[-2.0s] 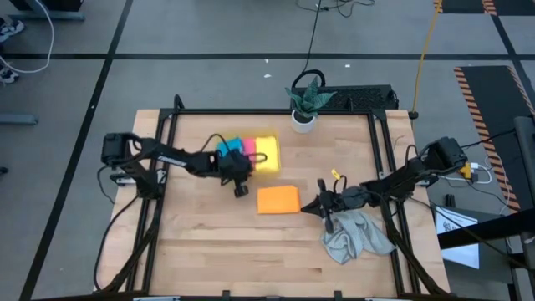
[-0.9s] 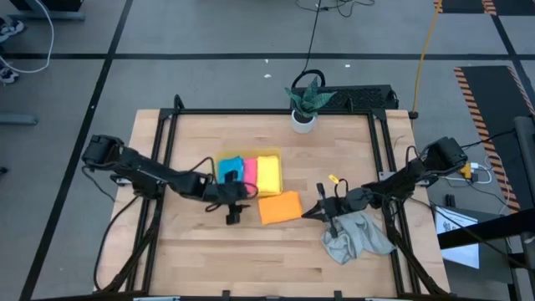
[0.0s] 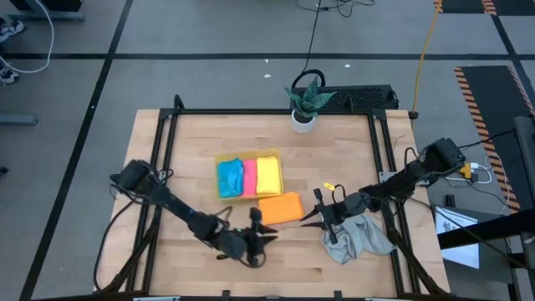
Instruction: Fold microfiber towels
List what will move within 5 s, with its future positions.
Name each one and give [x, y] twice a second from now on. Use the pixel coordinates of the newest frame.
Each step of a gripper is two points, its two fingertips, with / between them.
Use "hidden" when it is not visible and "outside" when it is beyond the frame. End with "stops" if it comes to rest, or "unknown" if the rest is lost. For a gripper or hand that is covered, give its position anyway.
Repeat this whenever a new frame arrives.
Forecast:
orange folded towel: [281, 208] [281, 208] [271, 212] [262, 216] [262, 217] [261, 217] [260, 217] [261, 216] [264, 217] [269, 218] [270, 219]
robot's left gripper: [277, 231]/[277, 236] [281, 219]/[281, 226] [266, 220]/[266, 225] [248, 224]/[248, 230] [267, 211]/[269, 216] [269, 210]/[270, 215] [268, 209]/[269, 215] [260, 234]/[258, 239] [260, 220]/[258, 232] [252, 222]/[251, 228] [259, 227]/[259, 229]
robot's right gripper: [301, 226]/[299, 222] [299, 208]/[299, 205] [297, 202]/[297, 202] [285, 238]/[285, 238] [285, 232]/[282, 227] [283, 227]/[277, 221] [282, 224]/[279, 220] [281, 222]/[280, 222] [280, 222]/[280, 222] [284, 224]/[283, 224] [288, 238]/[283, 227]

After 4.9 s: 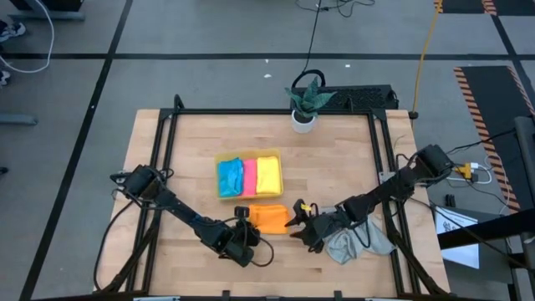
orange folded towel: [269, 219] [276, 217] [281, 221] [286, 225] [290, 228] [287, 226] [284, 224] [279, 212] [270, 184] [261, 160] [264, 161]
robot's left gripper: [255, 226]/[255, 228] [272, 226]/[272, 229] [277, 227]/[277, 230] [278, 232]/[275, 246] [285, 228]/[283, 241] [290, 226]/[290, 241] [288, 233]/[288, 234] [267, 189]/[267, 190] [258, 158]/[258, 158] [254, 164]/[254, 165] [257, 164]/[258, 165]
robot's right gripper: [289, 234]/[285, 225] [282, 235]/[278, 225] [283, 229]/[281, 226] [290, 232]/[290, 232] [296, 236]/[296, 236] [297, 235]/[296, 235] [297, 237]/[295, 233] [309, 237]/[306, 228] stops

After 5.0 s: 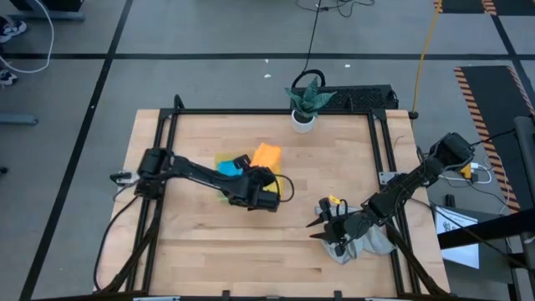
orange folded towel: [264, 161] [262, 161] [263, 162] [264, 164] [265, 165] [268, 169] stops
robot's left gripper: [257, 164]/[258, 165] [253, 166]/[254, 167] [250, 136]/[251, 136] [256, 158]/[256, 158] [266, 175]/[266, 176] [269, 178]/[271, 182] [263, 179]/[267, 190] [280, 167]/[281, 169] [279, 170]/[279, 170] [262, 157]/[262, 158] [258, 161]/[259, 161]

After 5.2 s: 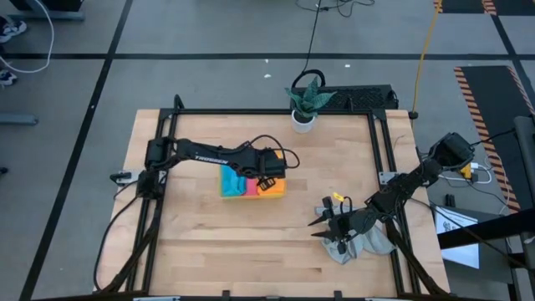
yellow plastic basket: [252, 174] [252, 174] [252, 174] [252, 174] [253, 164] [254, 142] [252, 130] stops
blue folded towel: [233, 176] [233, 176] [233, 176] [233, 176] [234, 167] [235, 144] [234, 132] stops
pink folded towel: [252, 176] [252, 176] [252, 176] [252, 176] [252, 166] [253, 143] [251, 131] stops
orange folded towel: [270, 172] [270, 172] [270, 172] [270, 172] [270, 162] [270, 140] [268, 128] stops
gray microfiber towel: [354, 234] [354, 234] [354, 234] [354, 234] [354, 234] [354, 234] [354, 234] [352, 234] [342, 234] [328, 230] [307, 223]
robot's left gripper: [257, 163]/[258, 163] [263, 177]/[264, 178] [260, 177]/[261, 178] [257, 198]/[258, 200] [252, 189]/[252, 190] [257, 160]/[257, 161] [268, 183]/[268, 183] [285, 212]/[285, 213] [298, 216]/[295, 229] [299, 219]/[299, 224] [275, 199]/[275, 200]
robot's right gripper: [311, 235]/[309, 226] [311, 235]/[308, 226] [311, 235]/[308, 226] [311, 235]/[308, 226] [310, 235]/[307, 226] [309, 232]/[307, 223] [322, 220]/[322, 212] [326, 218]/[327, 213] [303, 228]/[303, 227] [300, 228]/[299, 228] [319, 230]/[317, 221]

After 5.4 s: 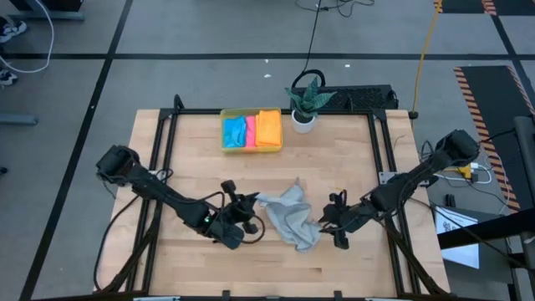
gray microfiber towel: [291, 217] [292, 214] [292, 212] [293, 212] [292, 212] [287, 211] [283, 206] [278, 201] [274, 199] [273, 202] [273, 204]
robot's left gripper: [260, 192]/[260, 193] [261, 191]/[261, 192] [258, 198]/[258, 198] [258, 197]/[258, 198] [259, 198]/[259, 198] [244, 211]/[244, 211] [218, 219]/[218, 220] [233, 183]/[234, 183] [227, 162]/[227, 162] [229, 176]/[229, 176] [227, 190]/[227, 190]
robot's right gripper: [320, 231]/[320, 223] [300, 238]/[299, 231] [326, 206]/[326, 206] [300, 220]/[300, 212] [303, 204]/[303, 202] [323, 217]/[323, 216] [358, 236]/[358, 236] [333, 187]/[333, 187] [327, 175]/[327, 175] [322, 186]/[322, 186] [322, 202]/[322, 202]

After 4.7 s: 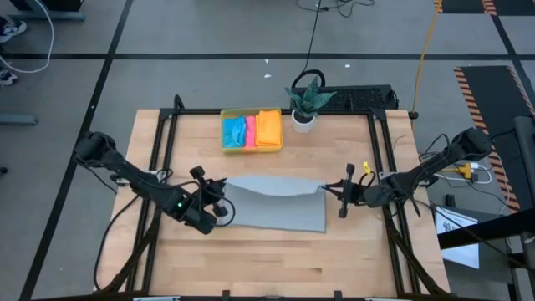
robot's left gripper: [228, 178]/[228, 178] [227, 198]/[227, 198] [225, 208]/[225, 208] [223, 209]/[223, 210] [215, 212]/[216, 218] [228, 208]/[228, 213] [228, 218]/[227, 220] [225, 210]/[224, 219] [223, 211]/[222, 216] [222, 214]/[222, 215] [221, 216]/[221, 217]
robot's right gripper: [322, 186]/[322, 186] [322, 207]/[322, 207] [320, 220]/[320, 220] [320, 225]/[320, 225] [321, 233]/[319, 226] [317, 218]/[316, 212] [316, 214]/[316, 211] [325, 236]/[322, 227] [319, 232]/[316, 227] [320, 229]/[319, 228] [322, 230]/[322, 229]

